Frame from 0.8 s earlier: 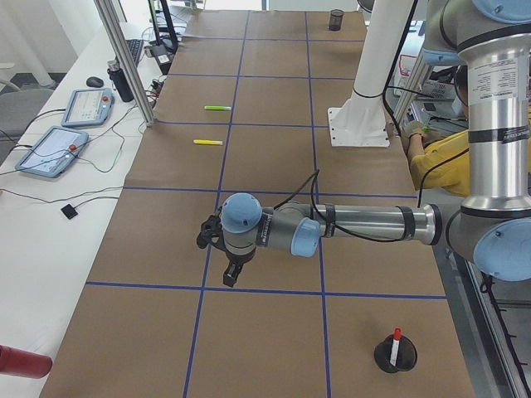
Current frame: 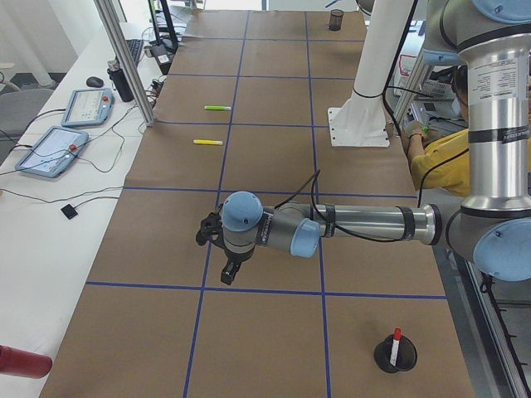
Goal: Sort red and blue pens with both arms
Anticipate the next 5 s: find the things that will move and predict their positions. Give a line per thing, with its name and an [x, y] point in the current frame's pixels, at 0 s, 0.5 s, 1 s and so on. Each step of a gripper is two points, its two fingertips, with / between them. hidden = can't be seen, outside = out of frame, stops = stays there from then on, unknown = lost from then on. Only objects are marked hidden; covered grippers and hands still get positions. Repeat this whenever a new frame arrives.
blue pen: [333, 3] [337, 3] [342, 3] [344, 5] [343, 10] [339, 15] [336, 18] stops
robot's left gripper: [231, 278]/[245, 252] [230, 278]/[245, 251] [231, 278]/[246, 252] [238, 282]/[253, 256] [239, 282]/[254, 257] [239, 282]/[254, 257] [239, 282]/[254, 257] [241, 285]/[256, 259] [252, 290]/[265, 263] [258, 295]/[270, 267] [258, 296]/[270, 269]
robot's right gripper: [339, 1]/[341, 2] [342, 3]/[345, 4] [349, 2]/[351, 2] [352, 5]/[354, 5] [351, 8]/[353, 8] [350, 8]/[353, 8] [345, 3]/[356, 4] outside outside outside [269, 3]/outside

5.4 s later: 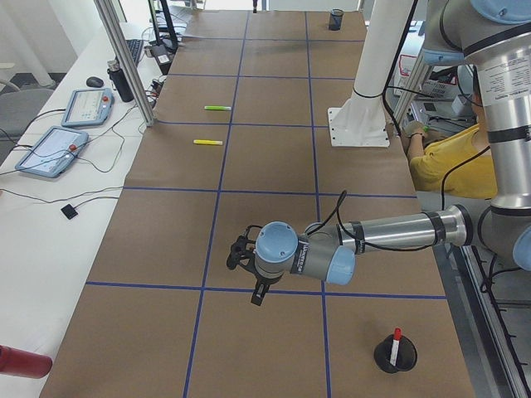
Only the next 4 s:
robot's left gripper: [259, 297]/[270, 269] [260, 303]/[272, 275] [260, 304]/[271, 276] [267, 294]/[274, 266] [268, 291]/[276, 263] [266, 289]/[274, 261] [264, 287]/[273, 259] stops
robot's right gripper: [256, 14]/[256, 7] [260, 19]/[260, 12] [267, 20]/[266, 13] stops

